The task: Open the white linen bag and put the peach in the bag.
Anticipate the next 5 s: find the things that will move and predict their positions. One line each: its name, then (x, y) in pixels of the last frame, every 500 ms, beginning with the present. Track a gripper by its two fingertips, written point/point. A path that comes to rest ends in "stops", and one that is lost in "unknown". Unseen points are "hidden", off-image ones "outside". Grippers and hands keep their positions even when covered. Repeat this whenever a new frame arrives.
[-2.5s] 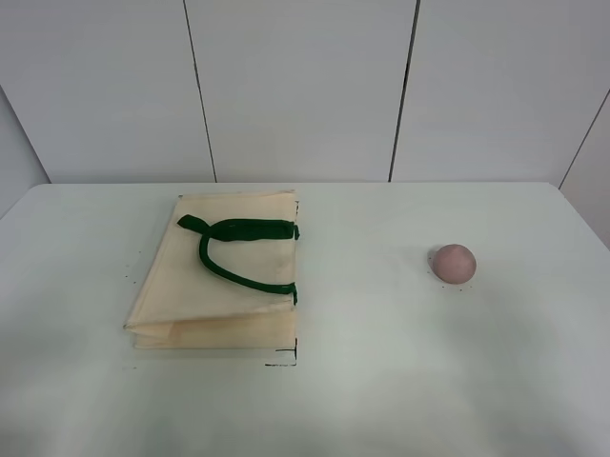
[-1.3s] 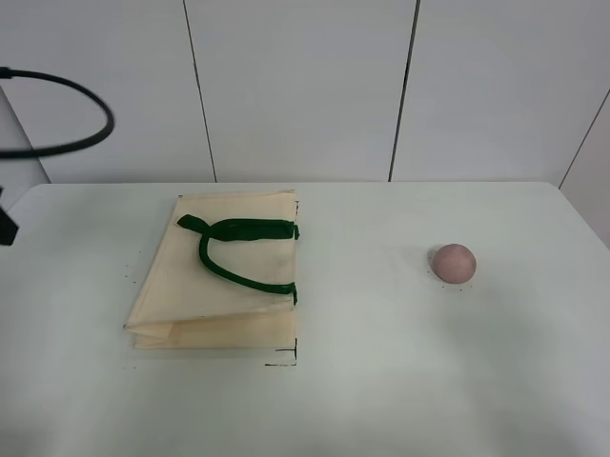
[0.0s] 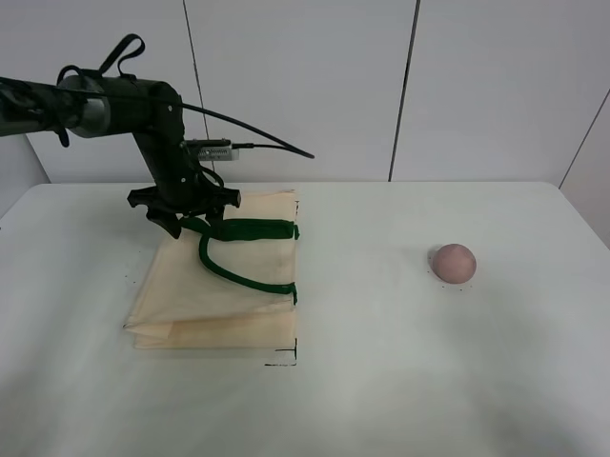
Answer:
linen bag with green handles: (223, 272) (223, 272) (223, 272) (223, 272) (222, 269) (218, 258) (213, 249) stops
left gripper: (176, 238)/(215, 231) (188, 250)/(215, 245) (200, 261)/(215, 258) (205, 266)/(213, 265) (200, 186)/(208, 185) (188, 108)/(197, 107) (177, 81)/(186, 81) (177, 77)/(186, 76) stops
right gripper: outside outside outside outside outside outside outside (502, 245)/(581, 241) (475, 251)/(544, 246) (447, 258)/(508, 251) (432, 264)/(478, 257)

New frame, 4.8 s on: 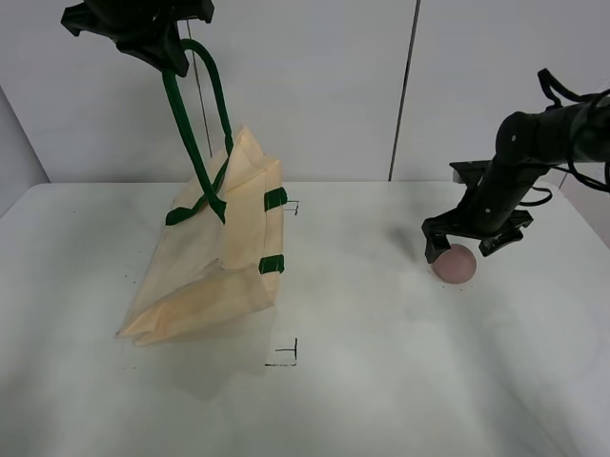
pink peach: (454, 264) (455, 265) (448, 256) (379, 162) (266, 189) (245, 217) (232, 223) (230, 231) (228, 239) (227, 246) (227, 246)
right gripper: (429, 263)/(483, 255) (440, 266)/(465, 260) (439, 259)/(448, 254) (371, 164)/(379, 159) (241, 174)/(256, 188) (224, 209)/(233, 222) (212, 227)/(216, 237) (283, 221)/(306, 227) (355, 216)/(395, 217) (418, 212)/(474, 209) (450, 213)/(511, 212)

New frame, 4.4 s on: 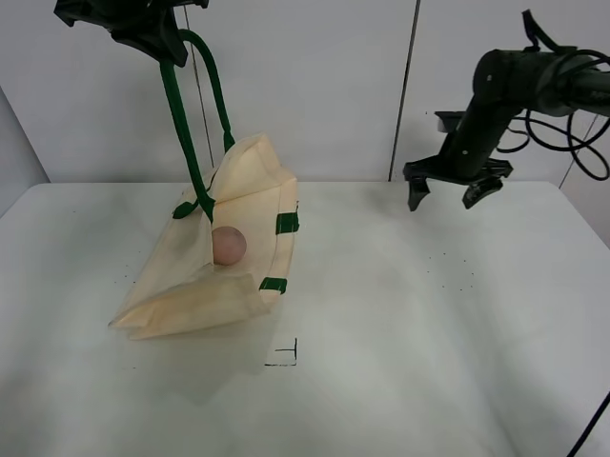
linen bag with green handles: (217, 248) (217, 248) (217, 248) (217, 248) (217, 248) (217, 248) (217, 248) (217, 255) (217, 267) stops
left gripper: (175, 66)/(184, 66) (175, 66)/(184, 66) (175, 66)/(184, 66) (175, 66)/(184, 66) (175, 66)/(184, 66) (176, 66)/(184, 66) (176, 66)/(185, 66) (187, 94)/(196, 93) (207, 153)/(215, 152) (207, 203)/(220, 202) (167, 186)/(198, 185)
right gripper: (412, 211)/(466, 208) (444, 213)/(503, 211) (498, 264)/(562, 262) (543, 323)/(608, 319) outside outside outside outside outside outside outside

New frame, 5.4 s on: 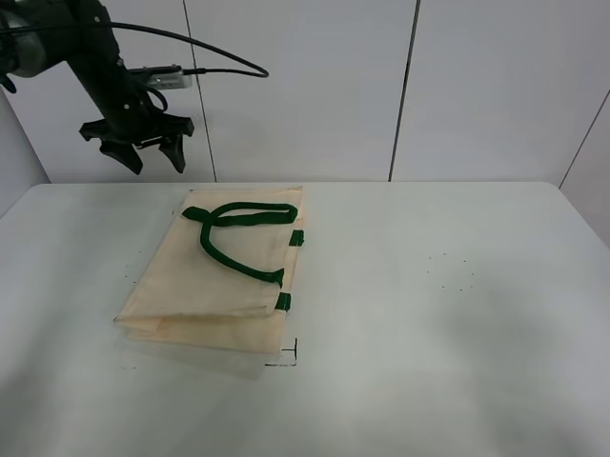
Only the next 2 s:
left gripper: (138, 174)/(181, 173) (79, 189)/(131, 188) outside outside outside

